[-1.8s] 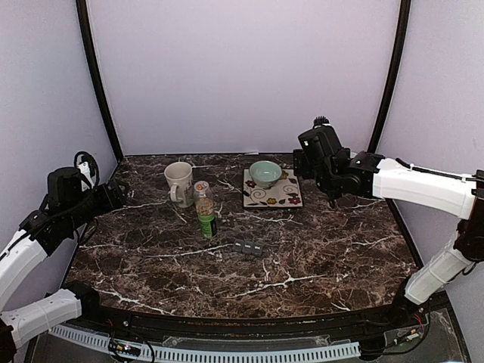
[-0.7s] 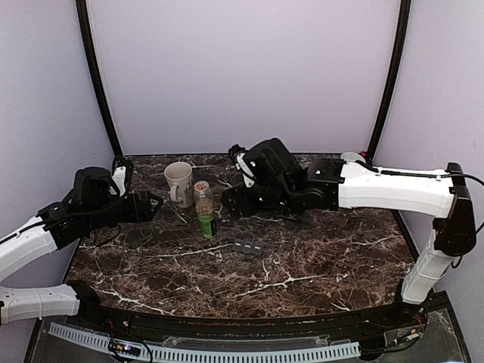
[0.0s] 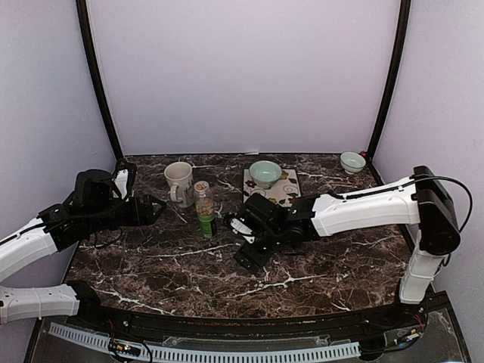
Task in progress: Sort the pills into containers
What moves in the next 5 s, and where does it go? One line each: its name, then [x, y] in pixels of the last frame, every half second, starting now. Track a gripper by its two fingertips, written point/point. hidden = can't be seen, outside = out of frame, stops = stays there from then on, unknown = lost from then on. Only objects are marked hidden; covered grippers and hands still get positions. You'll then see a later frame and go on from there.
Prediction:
grey translucent pill organizer: hidden [248, 248] [248, 248] [248, 248] [245, 248] [231, 242] [215, 230] [204, 221] [205, 227] [206, 230] [208, 235]
robot's left gripper: [146, 207]/[166, 205] [148, 210]/[167, 209] [151, 210]/[171, 209] [151, 212]/[173, 211] [149, 213]/[172, 212] [154, 217]/[171, 216] [164, 226]/[175, 226] [182, 233]/[187, 237] [185, 222]/[190, 226] [192, 220]/[198, 224] [194, 223]/[199, 227]
robot's right gripper: [240, 261]/[259, 237] [248, 256]/[265, 233] [250, 256]/[263, 236] [250, 257]/[259, 243] [250, 257]/[256, 248] [233, 254]/[240, 246] [210, 255]/[219, 247] [206, 236]/[216, 231] [209, 244]/[217, 242] [208, 245]/[215, 243] [210, 250]/[217, 248]

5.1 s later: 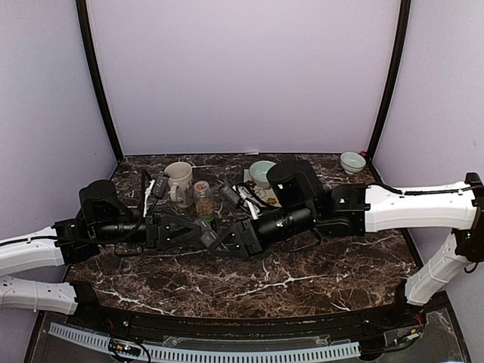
grey translucent pill organizer: [209, 236] [205, 242] [202, 247] [203, 249] [203, 251] [203, 253] [210, 252] [214, 251] stops
robot's left gripper: [195, 223]/[200, 228] [199, 225]/[201, 228] [195, 225]/[197, 230] [194, 231]/[193, 237] [195, 236]/[194, 240] [196, 238]/[196, 241] [202, 237]/[202, 241] [206, 237]/[206, 241] stops
robot's right gripper: [211, 252]/[218, 249] [212, 260]/[218, 256] [209, 263]/[215, 260] [205, 262]/[211, 259] [204, 262]/[209, 260] [205, 262]/[210, 260] [211, 261]/[218, 257] [212, 259]/[221, 251] [219, 246]/[227, 242] [222, 244]/[229, 241] [226, 247]/[234, 242]

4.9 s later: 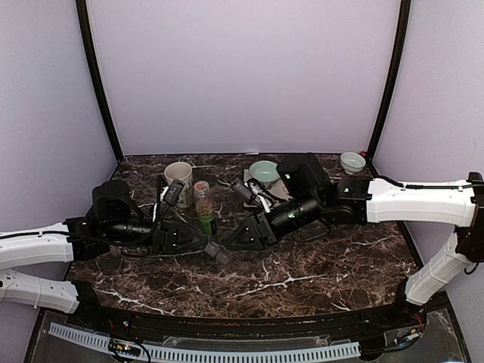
grey translucent pill organizer: [217, 251] [217, 251] [216, 252] [216, 251] [216, 251] [216, 251] [216, 251] [217, 248] [228, 243] [242, 247] [249, 251]
robot's left gripper: [205, 237]/[206, 240] [207, 237]/[208, 241] [207, 237]/[208, 241] [205, 236]/[206, 240] [204, 236]/[205, 240] [204, 236]/[204, 240] [204, 235]/[204, 239] [199, 230]/[202, 235] [181, 225]/[189, 229] [173, 226]/[182, 229] [174, 230]/[185, 232]
robot's right gripper: [226, 246]/[234, 242] [224, 250]/[234, 243] [226, 255]/[235, 248] [224, 252]/[231, 247] [229, 250]/[235, 247] [227, 248]/[232, 246] [226, 248]/[226, 248] [231, 245]/[232, 245] [242, 240]/[242, 240] [254, 244]/[254, 244] [261, 247]/[261, 247]

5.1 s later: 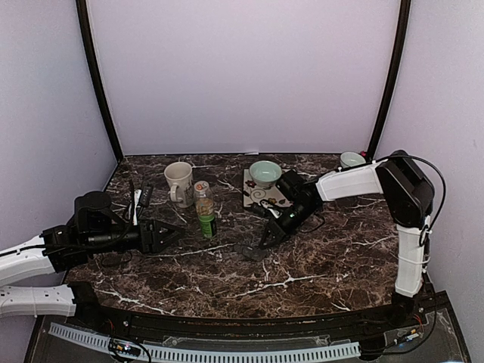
robot's left gripper: [174, 230]/[184, 232] [174, 229]/[185, 232] [177, 232]/[187, 234] [185, 251]/[194, 252] [199, 264]/[204, 265] [204, 265]/[208, 265] [206, 266]/[209, 267] [206, 267]/[209, 267] [207, 267]/[210, 267] stops
robot's right gripper: [261, 247]/[262, 247] [258, 244]/[264, 243] [260, 232]/[268, 229] [256, 231]/[266, 221] [249, 246]/[259, 231] [244, 257]/[253, 240] [238, 257]/[247, 240] stops

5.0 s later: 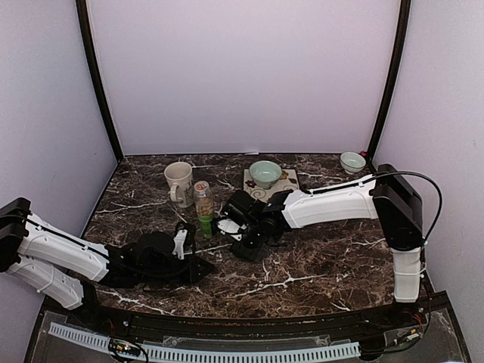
grey translucent pill organizer: [251, 252] [252, 251] [253, 248] [254, 247] [255, 244] [256, 241] [258, 241] [261, 241] [261, 248] stops
robot's left gripper: [210, 267]/[213, 267] [211, 269]/[214, 269] [212, 269]/[215, 270] [215, 268]/[218, 269] [215, 268]/[218, 269] [215, 268]/[218, 268] [215, 268]/[218, 268] [217, 268]/[220, 269] [224, 263]/[233, 264] [233, 259]/[245, 261] [238, 258]/[252, 259]
robot's right gripper: [237, 255]/[246, 240] [238, 253]/[247, 238] [239, 247]/[247, 234] [240, 245]/[247, 233] [243, 241]/[248, 234] [246, 237]/[248, 234] [247, 235]/[248, 233] [250, 234]/[251, 233] [252, 233]/[253, 232] [254, 238]/[255, 238] [256, 234]/[257, 233]

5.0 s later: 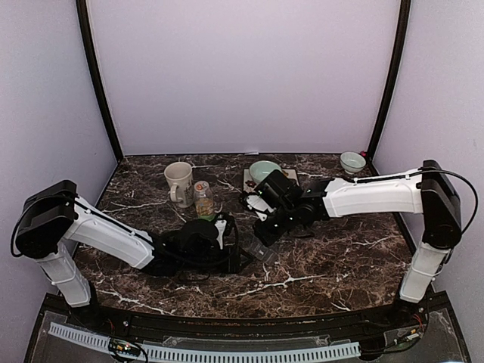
grey translucent pill organizer: [262, 251] [261, 254] [261, 255] [260, 257] [258, 257] [255, 259] stops
robot's left gripper: [238, 258]/[252, 259] [239, 256]/[254, 257] [236, 255]/[251, 255] [237, 254]/[252, 254] [234, 253]/[249, 252] [229, 252]/[245, 251] [228, 254]/[244, 253] [227, 255]/[243, 254] [227, 252]/[242, 251] [211, 230]/[228, 231] [135, 173]/[164, 175]
robot's right gripper: [256, 234]/[257, 233] [259, 237]/[260, 236] [261, 237]/[261, 237] [256, 237]/[256, 237] [252, 234]/[252, 234] [250, 239]/[250, 239] [248, 240]/[251, 238] [248, 238]/[253, 236] [251, 227]/[258, 223] [250, 203]/[261, 196] [248, 128]/[280, 123]

